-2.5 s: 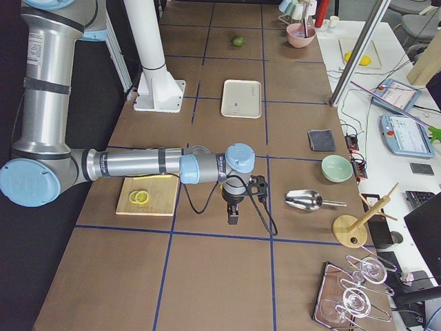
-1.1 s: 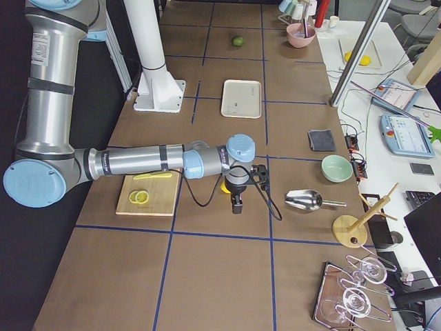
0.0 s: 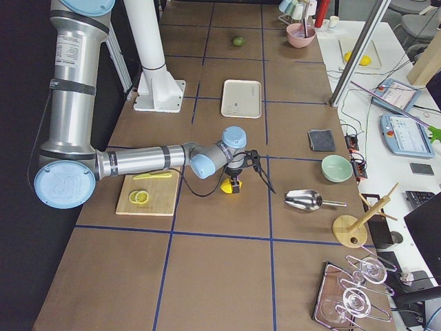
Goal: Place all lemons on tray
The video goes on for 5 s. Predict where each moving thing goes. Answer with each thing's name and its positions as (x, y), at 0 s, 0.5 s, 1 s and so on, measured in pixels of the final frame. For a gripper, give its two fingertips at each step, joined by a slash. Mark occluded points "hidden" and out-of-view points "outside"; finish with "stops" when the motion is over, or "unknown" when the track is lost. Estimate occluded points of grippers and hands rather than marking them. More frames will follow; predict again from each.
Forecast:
yellow lemon: (230, 186) (230, 186) (231, 183) (233, 179) (236, 162) (241, 128) (240, 112) (238, 105) stops
robot's left gripper: outside/(239, 1) outside/(239, 1) outside/(239, 1) outside/(239, 1) outside/(239, 1) outside/(239, 2) outside/(239, 2) outside/(238, 3) (239, 0)/(238, 5) (239, 7)/(238, 13) (237, 23)/(237, 29)
robot's right gripper: (231, 174)/(234, 191) (231, 176)/(234, 193) (228, 179)/(232, 196) (228, 180)/(231, 194) (233, 163)/(235, 175) (240, 117)/(239, 128) (240, 100)/(238, 109) (238, 104)/(236, 112) (238, 102)/(235, 112) (243, 93)/(239, 106) (246, 98)/(242, 112)

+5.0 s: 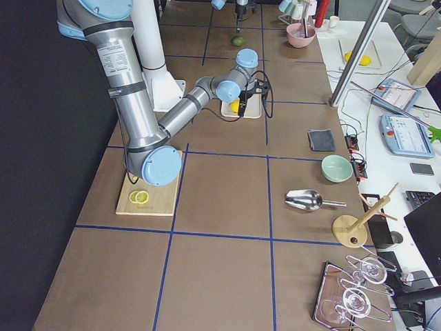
green lime: (238, 41) (238, 41) (238, 41) (239, 46) (243, 56) hidden hidden hidden hidden hidden hidden
robot's left gripper: (237, 24)/(237, 30) (236, 35)/(236, 42) (236, 38)/(235, 45) (237, 41)/(236, 46) (244, 50)/(245, 54) (239, 73)/(240, 77) (238, 83)/(239, 88) (235, 85)/(237, 91) (239, 78)/(241, 85) (241, 47)/(241, 54) (249, 14)/(245, 21)
robot's right gripper: (245, 99)/(242, 114) (245, 107)/(242, 122) (244, 108)/(241, 123) (244, 109)/(241, 124) (247, 113)/(244, 129) (247, 122)/(245, 138) (247, 123)/(245, 139) (247, 123)/(245, 139) (248, 123)/(246, 139) (248, 140)/(248, 158) (244, 173)/(248, 193)

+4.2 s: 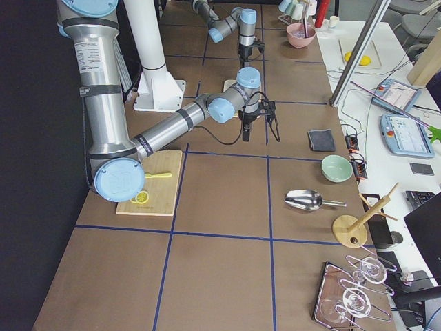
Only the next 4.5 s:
robot's left gripper: (241, 67)/(243, 73) (244, 33)/(242, 40) (252, 2)/(247, 9) outside outside stops
robot's right gripper: (249, 126)/(247, 142) (247, 154)/(249, 173) (241, 186)/(246, 208) (236, 203)/(241, 227) stops

